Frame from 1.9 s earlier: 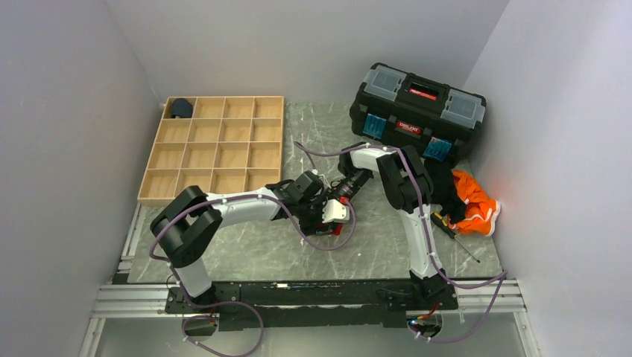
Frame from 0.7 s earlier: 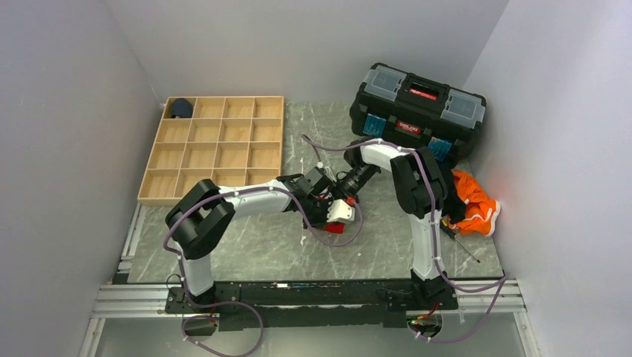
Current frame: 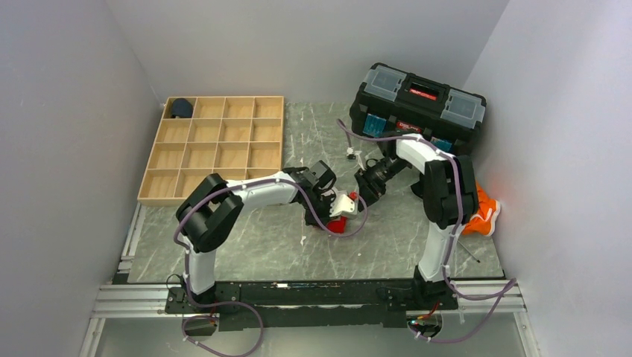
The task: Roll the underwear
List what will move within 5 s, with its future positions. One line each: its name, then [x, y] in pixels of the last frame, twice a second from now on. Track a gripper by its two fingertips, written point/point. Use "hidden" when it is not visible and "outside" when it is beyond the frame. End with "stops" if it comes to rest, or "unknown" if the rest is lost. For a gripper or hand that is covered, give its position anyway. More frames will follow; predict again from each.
robot's left gripper: [325, 228]/[325, 229] [325, 227]/[325, 228] [329, 227]/[329, 227] [330, 227]/[330, 227] [331, 225]/[331, 225] [331, 225]/[331, 225] [331, 225]/[331, 225] [331, 225]/[331, 225] [330, 224]/[331, 223] [326, 218]/[327, 218] [316, 213]/[318, 214]
robot's right gripper: [359, 210]/[361, 206] [371, 196]/[377, 188] [371, 190]/[390, 173] [363, 202]/[377, 185] [351, 228]/[359, 203] [343, 236]/[344, 214] [344, 230]/[344, 212] [343, 224]/[343, 217] [343, 222]/[343, 221] stops

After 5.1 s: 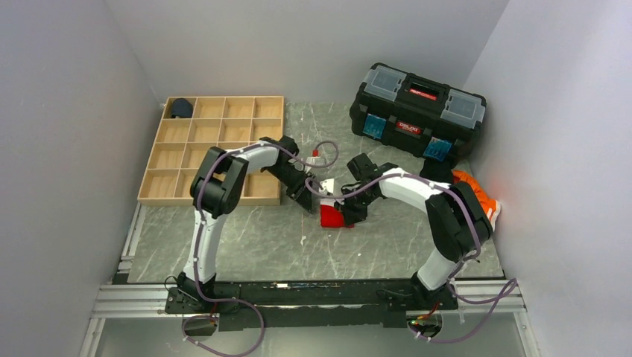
robot's left gripper: [312, 211]/[314, 212] [301, 209]/[304, 213] [293, 205]/[297, 212] [312, 205]/[314, 217] [328, 211]/[328, 228] [331, 213]/[331, 230] [331, 221]/[331, 224] [332, 224]/[332, 225] [334, 224]/[334, 225] [334, 221]/[334, 222] [334, 219]/[335, 219]
robot's right gripper: [347, 224]/[347, 223] [346, 223]/[346, 222] [344, 223]/[344, 222] [342, 225]/[342, 225] [342, 225]/[342, 225] [342, 225]/[342, 225] [342, 225]/[342, 225] [345, 224]/[346, 221] [359, 209]/[361, 205] [373, 202]/[378, 195] [354, 221]/[359, 203]

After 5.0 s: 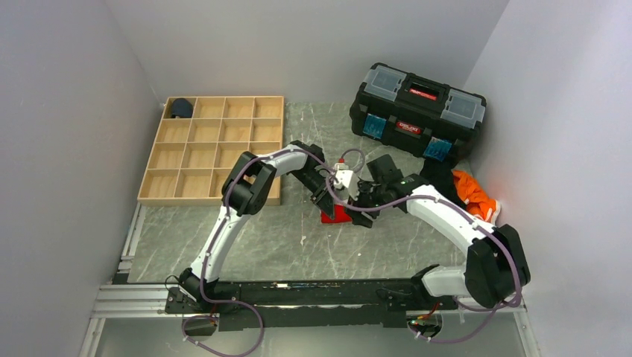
red underwear: [338, 213] [337, 214] [337, 214] [335, 215] [335, 216] [335, 218] [335, 216] [336, 219] [339, 222] [341, 225] [343, 226]
robot's left gripper: [334, 219]/[335, 219] [334, 219]/[335, 219] [334, 220]/[334, 220] [330, 219]/[331, 219] [319, 213]/[322, 212] [305, 202]/[307, 203] [291, 196]/[293, 201] [311, 208]/[313, 224] [324, 209]/[325, 228] [331, 212]/[330, 232] [333, 216]/[332, 236]
robot's right gripper: [353, 222]/[359, 203] [345, 226]/[346, 204] [344, 218]/[345, 214] [342, 222]/[342, 218] [341, 224]/[341, 219] [341, 228]/[342, 224] [341, 224]/[342, 221] [339, 227]/[340, 226] [339, 228]/[340, 228] stops

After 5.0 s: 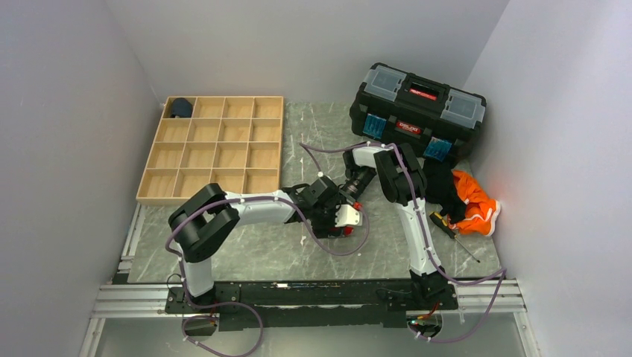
red underwear: [343, 226] [343, 226] [344, 225] [345, 224] [343, 225] [326, 213] [277, 161] [203, 144] [194, 144] [196, 140] [200, 129]
wooden compartment tray: [216, 149] [216, 149] [216, 149] [216, 149] [216, 149] [216, 149] [216, 149] [216, 149] [216, 149] [219, 151] [230, 161]
robot's left gripper: [333, 216]/[332, 236] [334, 219]/[334, 232] [336, 216]/[335, 232] [336, 223]/[336, 228] [334, 221]/[333, 228] [316, 212]/[316, 219] [270, 161]/[274, 167] [196, 149]/[203, 152] [186, 152]/[193, 155] [187, 147]/[193, 151] [193, 131]/[198, 136]
robot's right gripper: [339, 230]/[340, 231] [340, 230]/[341, 230] [342, 229]/[343, 229] [343, 228]/[344, 228] [347, 221]/[349, 222] [352, 195]/[356, 188] [329, 183]/[335, 173] [281, 169]/[289, 159] [274, 180]/[284, 173] [278, 180]/[284, 176] [296, 187]/[301, 183]

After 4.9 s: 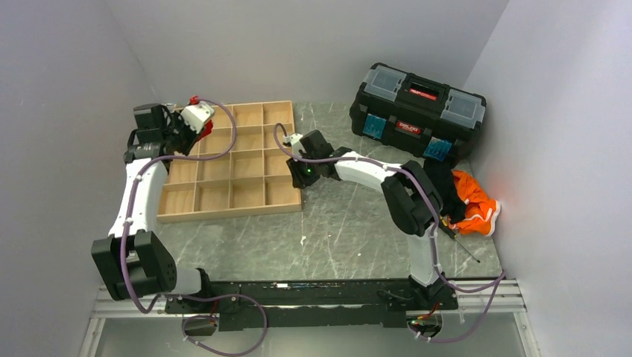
red underwear: [200, 129] hidden hidden [224, 125] stops
robot's left gripper: [190, 132]/[196, 137] [215, 120]/[219, 125] [219, 119]/[223, 124] [221, 121]/[224, 126] [220, 127]/[224, 132] [221, 127]/[224, 132] [216, 119]/[225, 131] [216, 117]/[227, 131] [218, 116]/[231, 132] [217, 115]/[232, 131] [205, 109]/[218, 121]
robot's right gripper: [294, 186]/[299, 182] [304, 193]/[308, 189] stops

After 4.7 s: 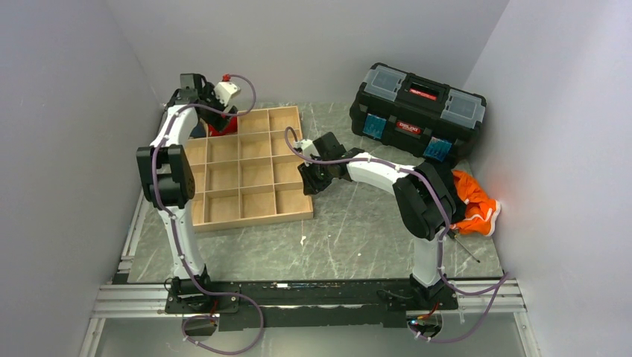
robot's left gripper: [213, 110]/[228, 125] [207, 116]/[217, 125] [212, 123]/[219, 130] [214, 127]/[220, 135] [209, 118]/[222, 134] [213, 119]/[227, 132] [218, 115]/[232, 126] [222, 118]/[233, 126] [222, 122]/[232, 129] [218, 126]/[227, 130] [212, 130]/[220, 130]

